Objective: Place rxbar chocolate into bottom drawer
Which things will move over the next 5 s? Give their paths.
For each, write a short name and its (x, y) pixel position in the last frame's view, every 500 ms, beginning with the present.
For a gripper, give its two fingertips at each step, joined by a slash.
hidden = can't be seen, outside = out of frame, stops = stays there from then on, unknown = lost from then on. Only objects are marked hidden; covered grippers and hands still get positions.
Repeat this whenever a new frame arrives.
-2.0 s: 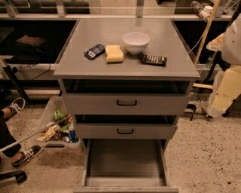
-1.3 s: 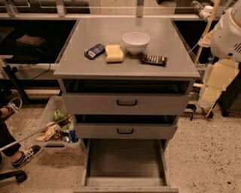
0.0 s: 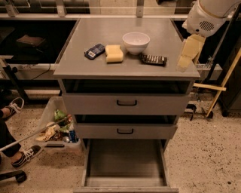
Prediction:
robot gripper with yellow fingers: (181, 70)/(183, 26) (166, 70)/(167, 32) (156, 70)/(156, 40) (151, 71)/(152, 45) (153, 69)/(158, 43) (157, 69)/(164, 43) (153, 72)/(159, 46) (153, 71)/(158, 48) (152, 69)/(156, 52) (151, 65)/(154, 57) (152, 64)/(155, 56)

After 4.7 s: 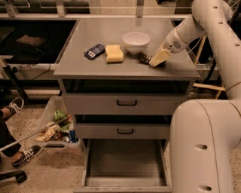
black rxbar chocolate bar: (153, 61) (154, 59) (160, 49) (160, 46) (162, 45) (163, 49) (161, 63) (161, 72) (162, 100) (165, 124) (166, 127)
robot gripper with yellow fingers: (151, 65)/(154, 58) (153, 64)/(155, 56) (159, 54)/(161, 46) (159, 52)/(161, 44) (161, 52)/(163, 42) (162, 57)/(164, 46) (160, 72)/(163, 58) (159, 80)/(162, 67) (161, 108)/(164, 96) (162, 130)/(167, 120) (163, 133)/(169, 123)

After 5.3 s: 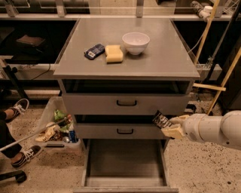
black rxbar chocolate bar: (166, 125) (159, 137) (159, 136) (156, 139) (153, 146) (153, 152) (153, 159) (150, 162) (147, 162) (142, 167) (139, 167)
robot gripper with yellow fingers: (163, 131)/(168, 121) (156, 142)/(162, 133) (155, 139)/(161, 133) (153, 144)/(159, 138) (149, 150)/(156, 144) (149, 156)/(156, 151) (149, 162)/(156, 158) (146, 165)/(152, 161) (143, 166)/(149, 161) (138, 171)/(145, 165) (135, 171)/(142, 165)

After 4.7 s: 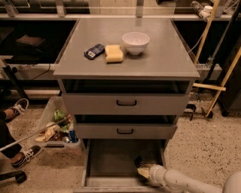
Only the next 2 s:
black rxbar chocolate bar: (142, 167) (138, 167) stops
robot gripper with yellow fingers: (138, 170)/(145, 165) (134, 171)/(140, 165) (133, 170)/(139, 165) (133, 170)/(140, 164) (134, 170)/(143, 163)

